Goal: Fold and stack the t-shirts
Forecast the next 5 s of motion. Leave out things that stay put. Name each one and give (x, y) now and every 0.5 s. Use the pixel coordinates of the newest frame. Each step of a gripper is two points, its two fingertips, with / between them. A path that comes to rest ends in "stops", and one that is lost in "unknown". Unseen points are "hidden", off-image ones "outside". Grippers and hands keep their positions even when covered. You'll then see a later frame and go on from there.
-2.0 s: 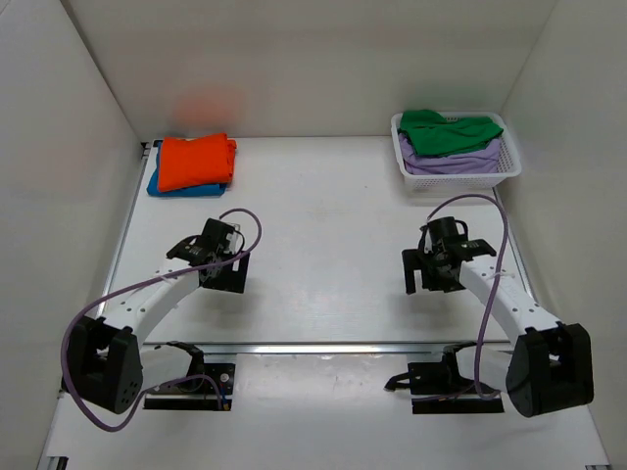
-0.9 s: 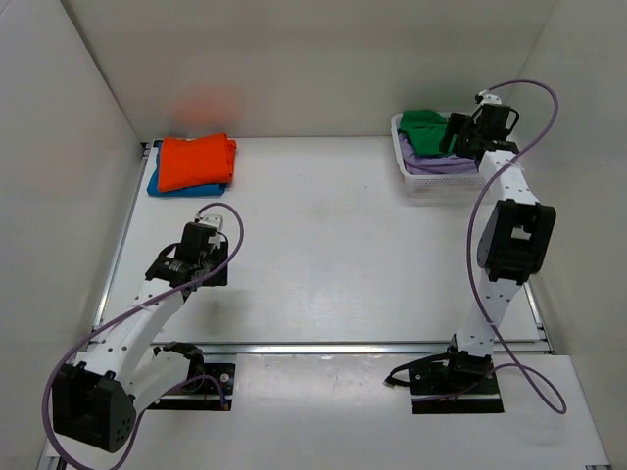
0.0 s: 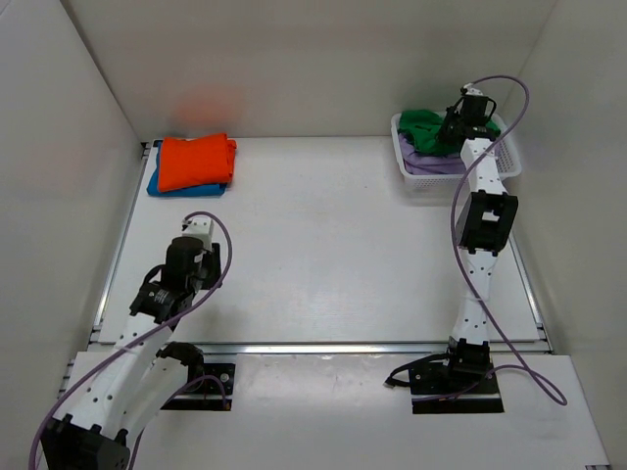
green t-shirt: (445, 132) (409, 165) (339, 238) (309, 277) (307, 284) (307, 284) (315, 237) (322, 253) (254, 263) (247, 266) (247, 266)
robot's left gripper: (203, 268)/(218, 269) (204, 269)/(221, 269) (199, 264)/(218, 264) (216, 271)/(238, 275) (260, 279)/(287, 285) (287, 303)/(287, 303) (247, 224)/(247, 224) (247, 229)/(247, 229) (202, 197)/(202, 197) (205, 228)/(205, 228) (203, 223)/(203, 223)
robot's right gripper: (435, 136)/(438, 137) (450, 58)/(454, 58) (366, 128)/(369, 127) (340, 226)/(362, 223) (327, 256)/(349, 247) (331, 259)/(343, 254) (376, 242)/(378, 242) (392, 248)/(394, 248) (419, 237)/(428, 236) (374, 273)/(387, 272) (343, 276)/(357, 277)

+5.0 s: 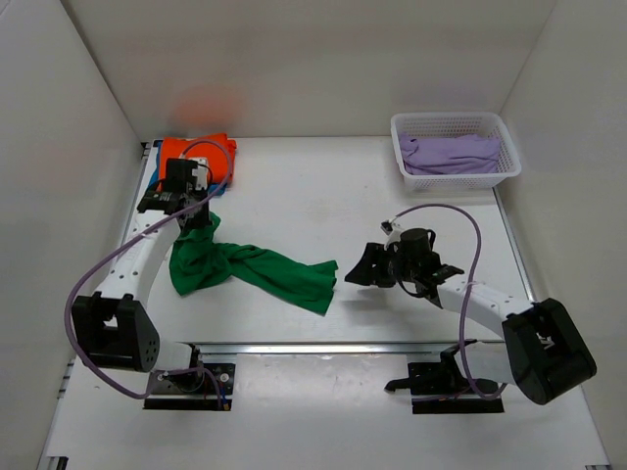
green t-shirt: (247, 266) (247, 266) (254, 254) (282, 233) (306, 234) (315, 245) (315, 245) (312, 242) (307, 235) (301, 229) (281, 261)
robot's left gripper: (203, 223)/(203, 223) (205, 231)/(205, 231) (197, 200)/(197, 200) (153, 163)/(153, 163) (186, 186)/(188, 186) (224, 223)/(237, 222) (271, 279)/(283, 276) (285, 281)/(301, 277) (302, 272)/(302, 272) (203, 186)/(203, 186) (204, 213)/(204, 213)
robot's right gripper: (345, 278)/(359, 279) (321, 278)/(333, 281) (328, 230)/(330, 230) (436, 191)/(438, 191) (429, 232)/(432, 233) (414, 247)/(416, 248) (404, 248)/(407, 249) (404, 246)/(406, 247) (402, 244)/(404, 244) (397, 257)/(399, 257) (376, 301)/(388, 303)

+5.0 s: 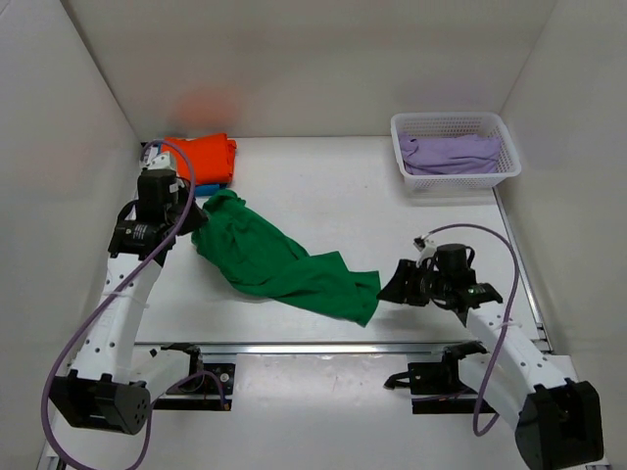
green t-shirt: (280, 263) (280, 263) (280, 262) (290, 218) (285, 181) (282, 231) (286, 192) (295, 170) (305, 218) (306, 223) (306, 223)
robot's left gripper: (203, 213)/(203, 213) (211, 228)/(211, 228) (215, 229)/(215, 229) (205, 209)/(205, 209) (152, 127)/(152, 127) (144, 114)/(144, 114) (190, 90)/(190, 90) (197, 160)/(197, 160) (236, 273)/(236, 273) (237, 278)/(237, 278) (237, 279)/(237, 279)
robot's right gripper: (377, 296)/(390, 298) (346, 244)/(358, 244) (329, 256)/(339, 256) (333, 213)/(335, 213) (456, 149)/(459, 147) (429, 146)/(432, 145) (389, 136)/(391, 136) (404, 164)/(406, 164) (400, 250)/(412, 253) (391, 277)/(403, 278) (393, 279)/(399, 279)

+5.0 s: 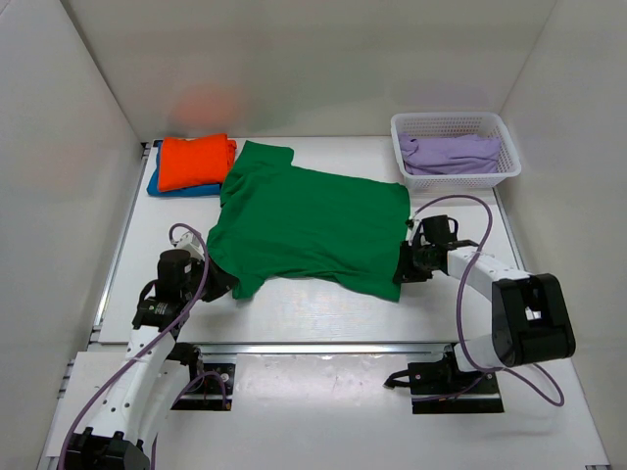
green t-shirt: (306, 223) (306, 224) (306, 225) (307, 224) (308, 219) (308, 215) (308, 212) (308, 212) (308, 212) (308, 218) (307, 245)
robot's left gripper: (237, 279)/(237, 279) (236, 283)/(236, 283) (230, 281)/(230, 281) (219, 252)/(219, 252) (222, 223)/(222, 223) (232, 195)/(232, 195) (235, 184)/(235, 184) (227, 192)/(240, 185) (249, 212)/(250, 211) (259, 243)/(259, 243) (258, 279)/(258, 279)
robot's right gripper: (394, 280)/(398, 280) (397, 283)/(403, 283) (397, 292)/(399, 292) (402, 285)/(405, 285) (404, 271)/(407, 272) (403, 252)/(405, 253) (406, 243)/(408, 244) (405, 241)/(414, 243) (381, 237)/(385, 237) (367, 259)/(369, 259) (376, 284)/(378, 284)

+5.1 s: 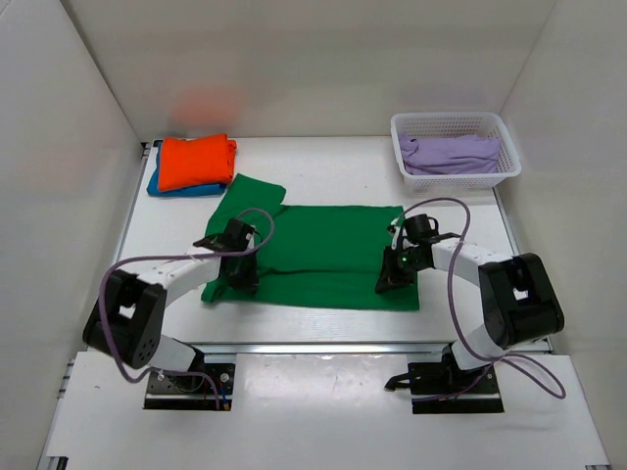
green t-shirt: (307, 252) (311, 260) (311, 260) (311, 260) (311, 260) (311, 260) (311, 261) (313, 265) (313, 274) (313, 280) (313, 281)
robot's left gripper: (255, 289)/(255, 289) (252, 275)/(253, 275) (233, 201)/(251, 198) (231, 192)/(252, 191) (226, 203)/(238, 203) (237, 204)/(237, 204) (237, 201)/(237, 201) (229, 212)/(229, 212) (221, 238)/(221, 238) (215, 243)/(215, 243) (212, 254)/(219, 253)
robot's right gripper: (377, 290)/(379, 290) (386, 295)/(389, 296) (390, 243)/(406, 247) (398, 223)/(415, 228) (400, 216)/(417, 221) (406, 216)/(409, 216) (406, 213)/(409, 214) (410, 213)/(413, 214) (414, 249)/(416, 250) (417, 257)/(420, 258) (421, 267)/(428, 269)

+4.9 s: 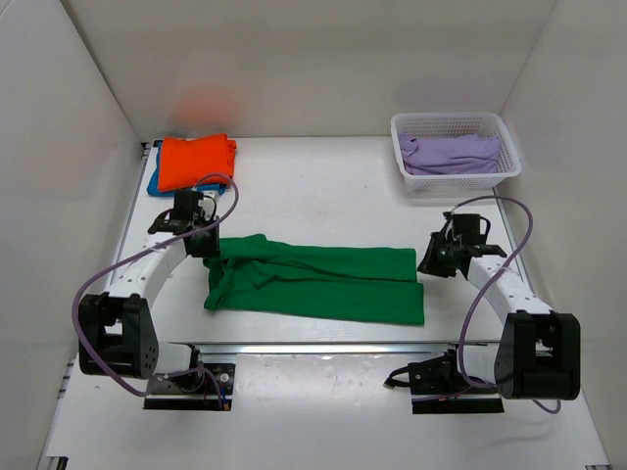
green t-shirt: (313, 281) (313, 281) (319, 278) (327, 250) (321, 249) (319, 249) (319, 249) (321, 251) (324, 256) (323, 237) (323, 228)
robot's left gripper: (213, 253)/(219, 253) (229, 248)/(234, 248) (251, 269)/(253, 268) (305, 193)/(305, 192) (298, 185)/(304, 184) (282, 230)/(293, 229) (280, 322)/(292, 321) (302, 338)/(302, 338) (293, 343)/(293, 343) (291, 259)/(291, 259) (271, 230)/(288, 217)
robot's right gripper: (420, 268)/(424, 270) (412, 254)/(415, 255) (395, 258)/(397, 258) (363, 295)/(366, 296) (346, 302)/(348, 302) (350, 269)/(367, 271) (361, 311)/(377, 312) (364, 323)/(366, 323) (365, 347)/(367, 347) (357, 274)/(360, 274) (357, 221)/(368, 225)

